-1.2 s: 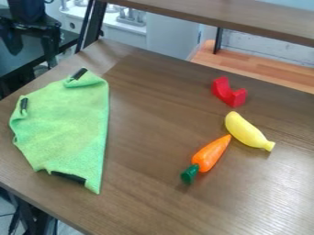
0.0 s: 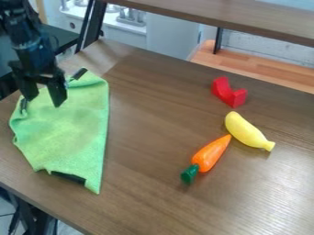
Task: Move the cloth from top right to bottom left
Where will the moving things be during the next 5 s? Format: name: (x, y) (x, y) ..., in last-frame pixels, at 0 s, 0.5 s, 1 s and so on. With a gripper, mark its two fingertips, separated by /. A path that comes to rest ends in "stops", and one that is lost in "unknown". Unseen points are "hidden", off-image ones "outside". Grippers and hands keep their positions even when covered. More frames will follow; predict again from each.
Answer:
green cloth: (65, 129) (65, 129) (67, 128) (90, 126) (125, 124) (155, 122) (130, 124) (90, 124) (66, 123) (90, 121) (122, 113)
orange toy carrot: (207, 157) (207, 157) (207, 157) (209, 158) (211, 158) (218, 159) (210, 158) (208, 159) (213, 162) (207, 157) (212, 161)
black robot gripper: (30, 100)/(58, 106) (41, 111)/(68, 118) (53, 116)/(80, 124) (78, 115)/(105, 123) (111, 113)/(139, 121) (140, 111)/(167, 118) (114, 113)/(141, 120) (73, 112)/(98, 119) (46, 110)/(71, 118) (69, 109)/(95, 116) (100, 101)/(127, 108)

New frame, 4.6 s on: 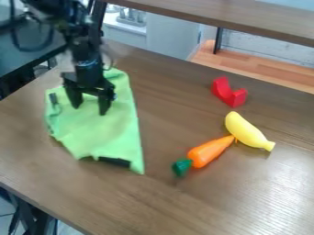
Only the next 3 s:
green cloth: (97, 120) (128, 111) (134, 109) (133, 108) (113, 110) (69, 116) (56, 121)
orange toy carrot: (205, 155) (214, 163) (216, 164) (215, 163) (214, 161) (213, 159) (215, 162)
black robot gripper: (76, 108)/(103, 115) (106, 99)/(133, 106) (112, 98)/(138, 105) (113, 98)/(138, 106) (95, 100)/(118, 108) (53, 104)/(76, 113) (39, 110)/(63, 117)

